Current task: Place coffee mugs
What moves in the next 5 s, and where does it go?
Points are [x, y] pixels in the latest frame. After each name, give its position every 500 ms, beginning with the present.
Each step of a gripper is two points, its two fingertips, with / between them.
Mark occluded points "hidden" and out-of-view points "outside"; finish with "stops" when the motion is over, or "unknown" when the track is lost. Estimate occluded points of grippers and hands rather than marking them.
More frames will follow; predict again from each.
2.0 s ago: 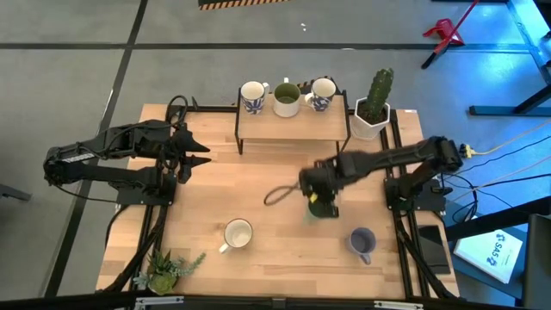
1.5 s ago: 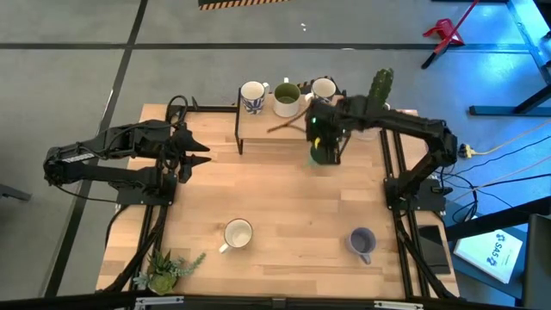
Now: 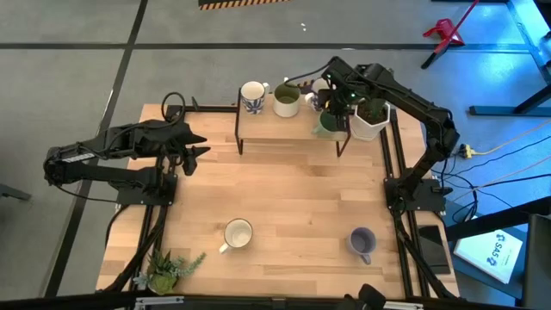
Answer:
robot's right gripper: [329, 111]/[329, 111] [329, 110]/[329, 106] [328, 110]/[328, 103] [326, 100]/[327, 92] [331, 113]/[330, 105] [328, 134]/[325, 127] [329, 130]/[328, 122] [331, 133]/[329, 126] [332, 137]/[332, 136] [319, 138]/[316, 130] [326, 128]/[323, 114]

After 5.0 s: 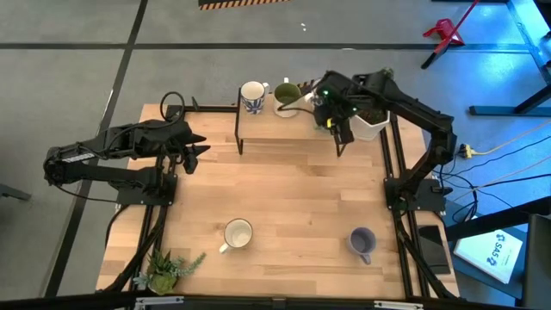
mint green mug: [327, 122] [327, 122] [327, 122] [323, 122] [315, 122] [308, 122] [300, 122] [297, 121] [296, 121] [292, 121] [284, 121]
robot's right gripper: [326, 128]/[323, 114] [334, 132]/[331, 120] [331, 127]/[330, 123] [329, 128]/[329, 128] [315, 126]/[315, 126] [307, 130]/[307, 130] [305, 130]/[304, 127] [299, 127]/[297, 120] [312, 110]/[311, 102] [312, 121]/[312, 114] [302, 121]/[302, 114]

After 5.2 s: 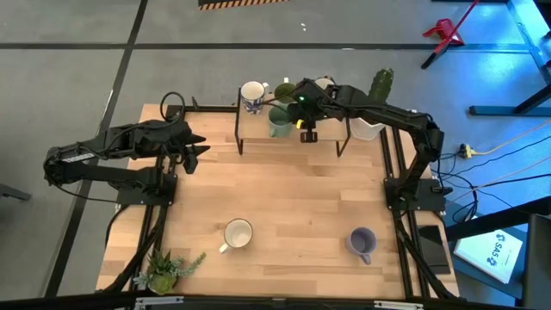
mint green mug: [281, 121] [270, 121] [262, 120] [257, 120] [251, 121] stops
robot's left gripper: [206, 139]/[210, 147] [206, 139]/[210, 147] [206, 139]/[210, 147] [206, 139]/[210, 146] [206, 139]/[210, 146] [206, 139]/[210, 146] [210, 136]/[214, 143] [211, 127]/[215, 134] [213, 130]/[217, 136] [217, 144]/[218, 151] [216, 146]/[217, 153]
robot's right gripper: [295, 121]/[295, 113] [285, 122]/[285, 115] [277, 115]/[277, 108] [274, 127]/[274, 120] [266, 121]/[266, 114] [267, 110]/[267, 102] [279, 76]/[281, 68] [308, 77]/[310, 67] [322, 114]/[322, 102] [337, 146]/[337, 135] [356, 169]/[358, 159]

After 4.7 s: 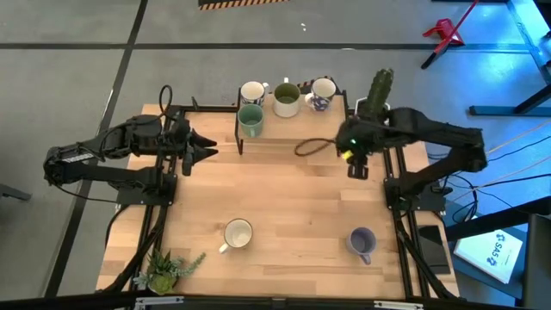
lavender mug: [362, 244] [362, 244] [362, 244] [362, 244] [364, 243] [360, 235] [348, 216] [336, 198] [319, 166] [298, 125] [289, 124]
robot's right gripper: [343, 155]/[345, 145] [361, 174]/[363, 164] [369, 203]/[371, 189] [354, 236]/[358, 223] [356, 254]/[361, 241] [361, 250]/[366, 241] [360, 243]/[360, 242] [346, 226]/[346, 226] [318, 171]/[318, 170] [303, 133]/[303, 133] [295, 132]/[295, 132]

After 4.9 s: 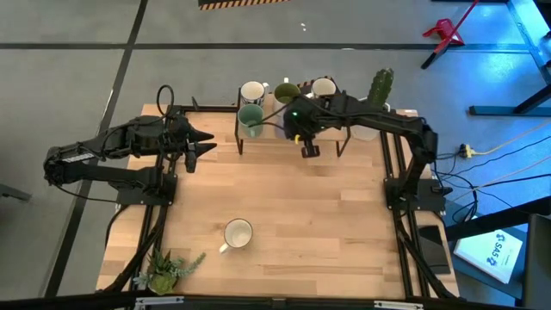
yellow mug with white handle: [237, 235] [237, 235] [237, 235] [237, 235] [237, 235] [237, 235] [237, 235] [240, 231] [243, 227] [268, 200] [300, 146]
robot's left gripper: [214, 137]/[217, 144] [214, 135]/[217, 143] [214, 135]/[216, 143] [213, 134]/[216, 142] [214, 136]/[217, 143] [216, 147]/[217, 155] stops
robot's right gripper: [295, 133]/[295, 133] [296, 132]/[295, 130] [294, 131]/[293, 124] [294, 126]/[293, 118] [284, 132]/[282, 123] [254, 199]/[250, 191] [253, 246]/[245, 242] [255, 241]/[244, 235] [252, 232]/[252, 232] [283, 213]/[283, 213] [307, 158]/[307, 158]

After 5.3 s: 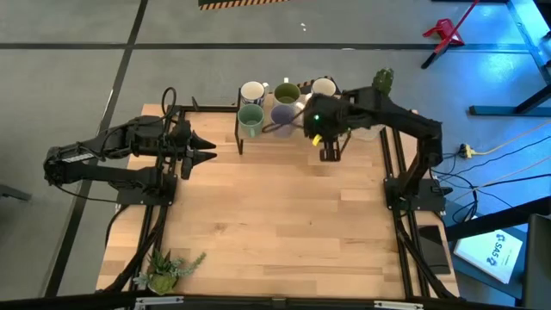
robot's left gripper: [216, 147]/[217, 155] [215, 141]/[217, 149] [213, 134]/[216, 142] [213, 134]/[216, 141] [213, 134]/[216, 141] [213, 134]/[216, 141] [213, 134]/[216, 141] [211, 129]/[213, 136] [188, 126]/[188, 134] [180, 137]/[178, 146] [214, 168]/[212, 175]
robot's right gripper: [316, 134]/[316, 134] [326, 129]/[326, 129] [327, 131]/[327, 131] [326, 128]/[326, 128] [326, 128]/[325, 127] [326, 127]/[325, 125] [327, 127]/[324, 120] [326, 111]/[324, 103] [391, 103]/[393, 92] [383, 137]/[387, 128] [357, 161]/[358, 152]

